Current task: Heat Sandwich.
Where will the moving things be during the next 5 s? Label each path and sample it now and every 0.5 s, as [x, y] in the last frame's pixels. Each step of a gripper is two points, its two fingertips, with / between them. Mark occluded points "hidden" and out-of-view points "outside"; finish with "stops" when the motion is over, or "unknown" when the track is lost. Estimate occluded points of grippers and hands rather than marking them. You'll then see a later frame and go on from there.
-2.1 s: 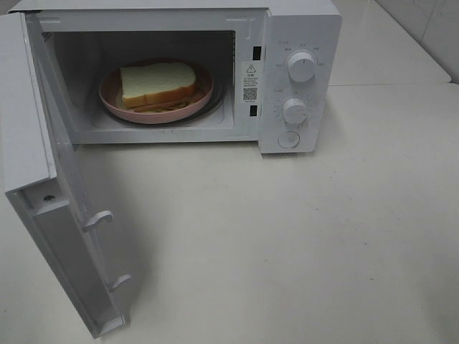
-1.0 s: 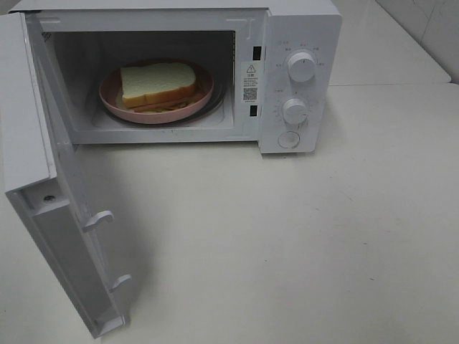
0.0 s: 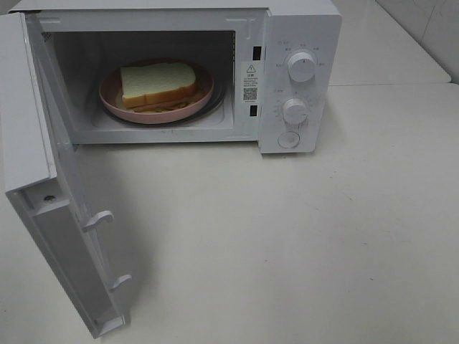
white microwave door: [52, 169] [52, 169] [52, 169] [52, 169] [52, 169] [52, 169] [52, 169] [52, 169] [52, 169] [64, 163] [115, 136]
left gripper: outside outside outside outside outside outside outside outside outside [19, 133]/[23, 136] [93, 126]/[98, 129]

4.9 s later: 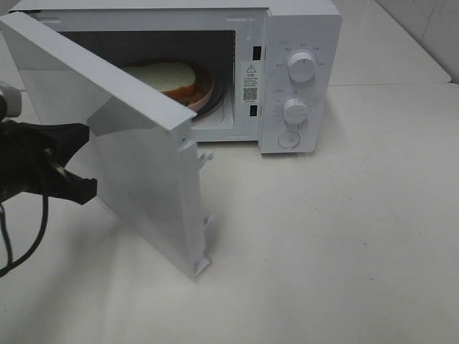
white microwave door: [112, 140] [126, 118] [139, 96] [145, 85] stops
left gripper: [83, 130]/[88, 133] [132, 110]/[137, 113] [181, 90]/[186, 92] [200, 83]/[205, 86] [199, 93]/[204, 95] [171, 104]/[177, 106] [73, 83]/[78, 87] outside outside outside outside

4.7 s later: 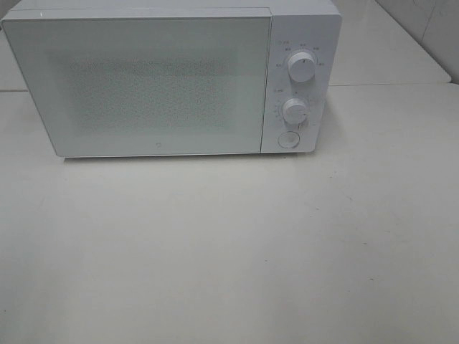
right gripper: outside outside outside outside outside outside outside outside [432, 76]/[458, 76] [403, 86]/[451, 87] [355, 103]/[414, 104]

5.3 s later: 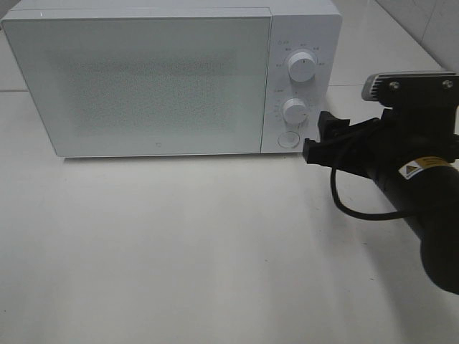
right gripper: [323, 118]/[384, 119] [295, 116]/[354, 117] [273, 114]/[329, 116] [267, 112]/[321, 114] [268, 109]/[320, 110] [268, 109]/[320, 110] [267, 109]/[319, 111] [274, 110]/[313, 111] [283, 110]/[307, 112] [283, 108]/[306, 113] [286, 104]/[304, 118]

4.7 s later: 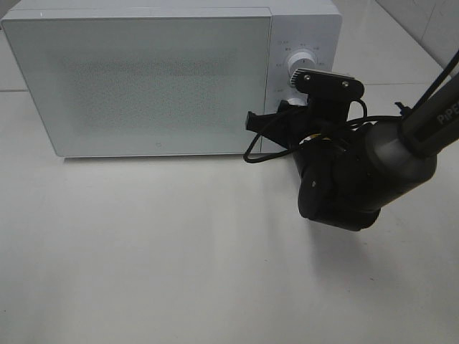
right gripper: [283, 107]/[306, 114] [288, 102]/[303, 120] [292, 100]/[298, 122] [297, 100]/[292, 123] [298, 97]/[291, 126] [296, 93]/[291, 131] [294, 88]/[291, 136] [284, 101]/[303, 145] [275, 117]/[314, 151] outside outside

